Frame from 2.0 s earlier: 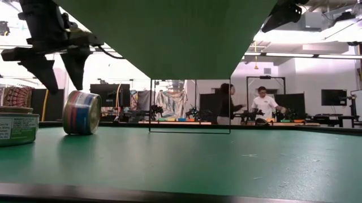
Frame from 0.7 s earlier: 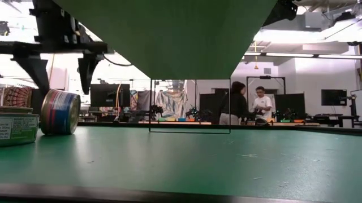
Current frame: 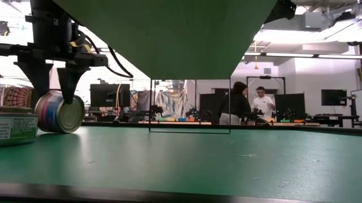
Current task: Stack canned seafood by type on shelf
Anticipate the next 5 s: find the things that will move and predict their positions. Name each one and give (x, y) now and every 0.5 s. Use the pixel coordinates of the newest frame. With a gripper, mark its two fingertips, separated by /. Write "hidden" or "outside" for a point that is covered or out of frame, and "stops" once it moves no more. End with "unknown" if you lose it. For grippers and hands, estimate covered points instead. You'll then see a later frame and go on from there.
robot's left gripper: (49, 97)/(68, 101) (60, 84)/(76, 85) (105, 21)/(110, 15) outside outside outside outside outside outside outside outside
robot's right gripper: (254, 9)/(256, 25) (254, 8)/(256, 24) (251, 14)/(254, 28) (244, 26)/(251, 37) (238, 29)/(248, 40) (237, 28)/(247, 40) (236, 28)/(247, 40) (236, 28)/(247, 40) (236, 27)/(246, 39) (234, 24)/(244, 37) (317, 24)/(314, 51)

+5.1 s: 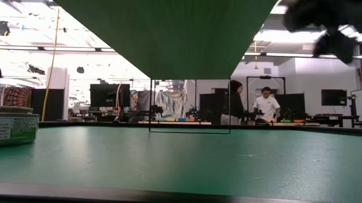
robot's left gripper: outside outside (118, 9)/outside (108, 5)/outside (101, 3)/outside (99, 11)/outside (98, 12)/outside (98, 12)/outside (97, 11)/outside outside outside
robot's right gripper: outside/(351, 63) outside outside outside (358, 77)/(327, 87) outside outside outside outside/(348, 8) outside outside

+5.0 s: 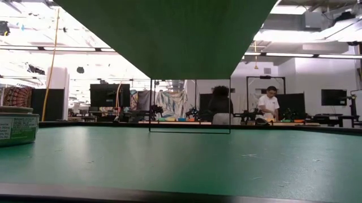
gold-ended seafood can: (9, 116) (9, 116) (9, 116) (9, 116) (9, 116) (9, 116) (9, 116) (9, 116) (9, 116) (9, 116) (18, 115)
robot's left gripper: outside outside outside outside outside outside outside outside (68, 24)/(62, 3) (24, 90)/(13, 75) (35, 116)/(24, 111)

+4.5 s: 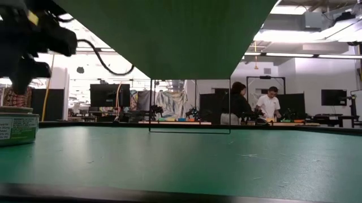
gold-ended seafood can: (9, 116) (18, 115) (34, 112) (68, 113) (75, 113) (74, 113) (72, 110) (70, 106) hidden hidden hidden
robot's left gripper: (24, 90)/(13, 75) (35, 116)/(24, 111) (51, 116)/(51, 116) (65, 104)/(65, 104) (76, 60)/(79, 49) (92, 82)/(92, 74) (81, 109)/(79, 106) (83, 78)/(84, 75) (137, 1)/outside outside outside

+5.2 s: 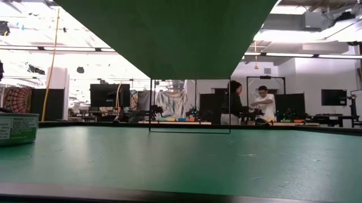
robot's left gripper: outside outside outside outside outside outside outside outside (74, 12)/outside (33, 60)/(26, 35) (25, 95)/(19, 65)

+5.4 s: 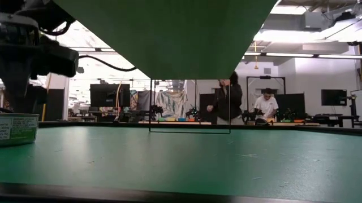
green labelled can: (9, 130) (9, 130) (7, 130) (3, 130) (3, 130) (20, 116) (22, 114) (24, 111) (22, 109) (12, 109) (11, 109)
robot's left gripper: (32, 118)/(27, 97) (32, 119)/(25, 103) (23, 122)/(19, 116) (31, 96)/(26, 85) (20, 133)/(11, 122) (15, 129)/(15, 129) (41, 128)/(41, 128) (68, 72)/(68, 72) (30, 74)/(40, 56) (20, 80)/(28, 71) (17, 94)/(20, 90)

